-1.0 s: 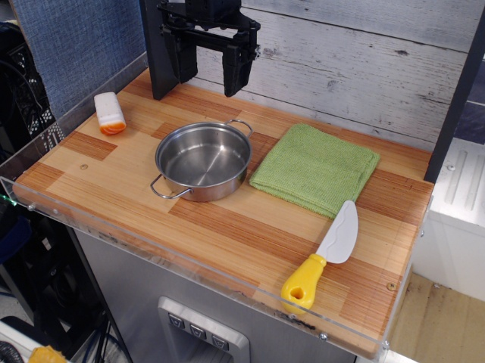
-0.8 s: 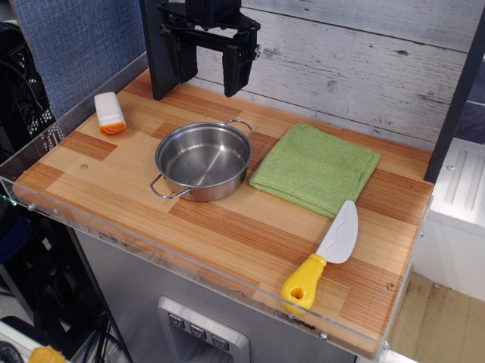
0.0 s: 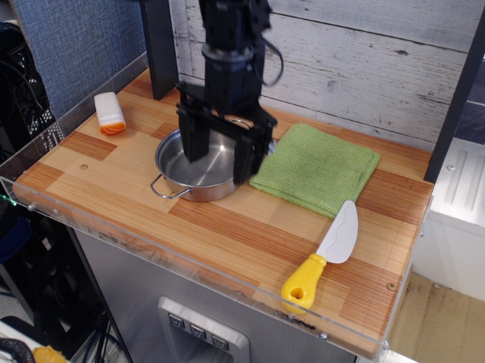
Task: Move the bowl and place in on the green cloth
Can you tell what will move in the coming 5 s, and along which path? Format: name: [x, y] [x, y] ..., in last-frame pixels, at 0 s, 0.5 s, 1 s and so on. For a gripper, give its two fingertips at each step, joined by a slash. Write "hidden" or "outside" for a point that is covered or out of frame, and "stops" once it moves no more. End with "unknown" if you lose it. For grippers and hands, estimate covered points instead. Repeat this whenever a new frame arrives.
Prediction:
steel bowl with two handles: [204, 161] [204, 161] [199, 157] [204, 141] [210, 125] [224, 119] [270, 148] [286, 158] [283, 156] [290, 161] [292, 162]
black robot gripper: [195, 159]/[242, 182] [187, 174]/[230, 197] [192, 184]/[222, 202] [211, 166]/[233, 180] [229, 148]/[244, 157] [252, 141]/[261, 146] [293, 175]/[303, 181] [306, 188]/[316, 195] [302, 186]/[312, 193] [306, 189]/[324, 201] [271, 147]/[310, 171]

